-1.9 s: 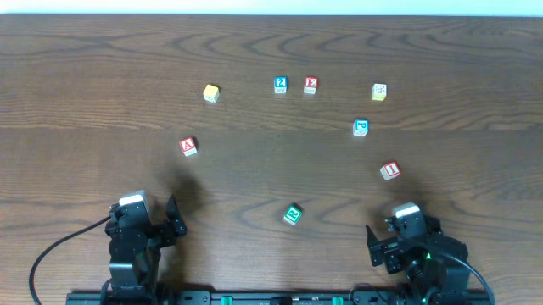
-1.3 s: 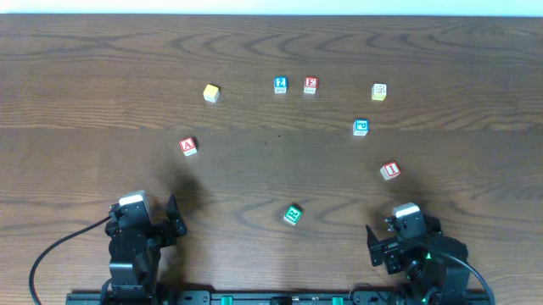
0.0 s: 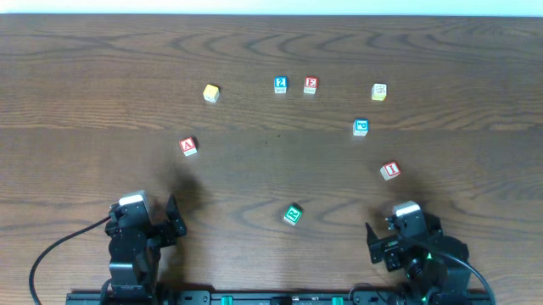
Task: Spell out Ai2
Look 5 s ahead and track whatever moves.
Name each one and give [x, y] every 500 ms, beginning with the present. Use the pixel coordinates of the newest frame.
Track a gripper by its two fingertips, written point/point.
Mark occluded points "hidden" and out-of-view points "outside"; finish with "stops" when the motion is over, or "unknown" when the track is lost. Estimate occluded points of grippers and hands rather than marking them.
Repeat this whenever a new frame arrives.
robot's right gripper: [367, 223]/[410, 208] [341, 220]/[372, 203] [357, 186]/[389, 188] [371, 165]/[411, 165] [385, 167]/[417, 157] [378, 169]/[407, 161] [377, 179]/[399, 173] [383, 176]/[394, 173] [376, 172]/[386, 171] [287, 110]/[297, 107] [278, 125]/[288, 124]

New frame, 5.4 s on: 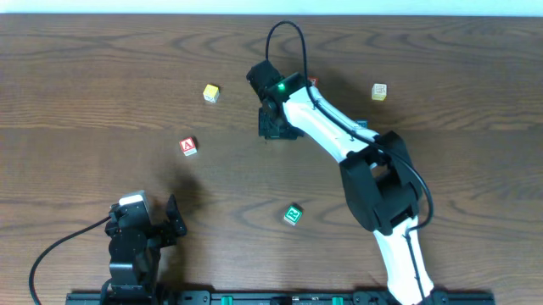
robot's right gripper: [274, 135]/[284, 135] [274, 138]/[284, 139] [272, 139]/[287, 139] [270, 133]/[294, 132] [269, 69]/[295, 66] [267, 83]/[293, 79] [268, 78]/[292, 73] [273, 87]/[288, 83] [276, 86]/[285, 84] [290, 76]/[300, 74] [314, 107]/[325, 106]

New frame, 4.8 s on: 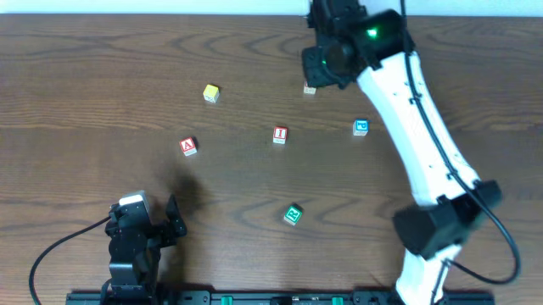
robot's left gripper: [136, 197]/[178, 192] [136, 197]/[178, 192] [136, 197]/[178, 192] [136, 197]/[178, 192] [136, 197]/[178, 192] [136, 197]/[178, 192] [136, 197]/[178, 192] [136, 197]/[177, 192] [136, 196]/[177, 190] [152, 186]/[186, 179] [158, 157]/[195, 148]
robot's right gripper: [316, 75]/[327, 72] [310, 126]/[320, 126] [293, 136]/[302, 137] [293, 136]/[302, 137] [290, 136]/[304, 137] [290, 127]/[307, 129] [303, 92]/[308, 93] [266, 90]/[266, 90] [295, 128]/[295, 128] [335, 196]/[335, 196] [342, 173]/[342, 173]

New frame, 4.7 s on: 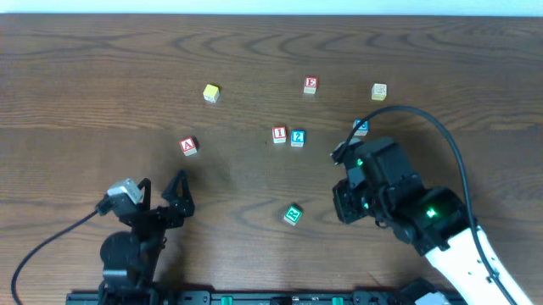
robot's left gripper: [153, 172]/[188, 168] [161, 135]/[197, 126] [169, 141]/[203, 133] [184, 147]/[215, 141] [188, 143]/[208, 138] [190, 143]/[204, 139] [192, 142]/[201, 139] [221, 122]/[231, 121] [251, 126]/[260, 127] [261, 121]/[271, 123] [265, 128]/[275, 129]
robot's right gripper: [336, 189]/[336, 189] [342, 167]/[342, 167] [338, 159]/[338, 159] [332, 161]/[344, 160] [334, 162]/[343, 161] [334, 162]/[344, 161] [334, 163]/[344, 162] [334, 160]/[343, 159] [333, 158]/[343, 157] [332, 155]/[342, 154] [330, 155]/[340, 154]

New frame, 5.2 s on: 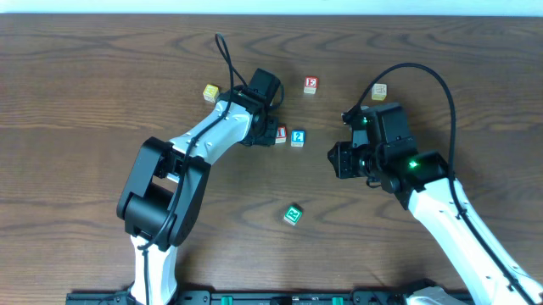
robot's left gripper: [265, 131]/[275, 132] [264, 130]/[276, 132] [265, 124]/[280, 127] [274, 94]/[279, 95] [242, 101]/[243, 101] [256, 115]/[256, 114] [257, 118]/[257, 118] [256, 121]/[257, 121] [263, 124]/[263, 124] [264, 124]/[264, 124] [269, 126]/[270, 126]
robot's right gripper: [330, 155]/[340, 154] [330, 155]/[340, 154] [330, 155]/[340, 154] [331, 140]/[333, 140] [311, 138]/[311, 138] [311, 135]/[311, 135] [310, 139]/[310, 139] [308, 138]/[308, 138] [307, 136]/[307, 136] stops

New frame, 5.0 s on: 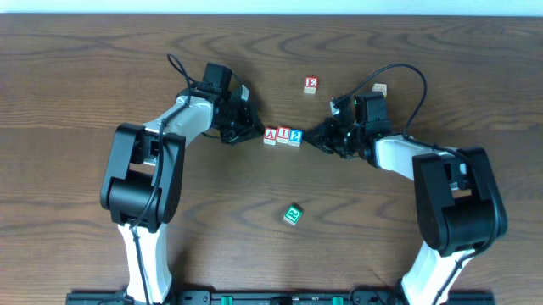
robot's left gripper: [269, 126]/[270, 126] [270, 127]/[270, 127] [271, 129]/[271, 129] [268, 130]/[268, 129] [244, 105]/[245, 105] [230, 154]/[231, 154] [209, 196]/[251, 207] [208, 199]/[250, 209] [155, 178]/[202, 184] [141, 190]/[185, 191] [146, 198]/[187, 196]
robot's right gripper: [303, 136]/[303, 136] [304, 135]/[304, 135] [305, 133]/[305, 133] [309, 132]/[309, 132] [327, 125]/[327, 125] [352, 183]/[352, 183] [352, 252]/[387, 240] stops

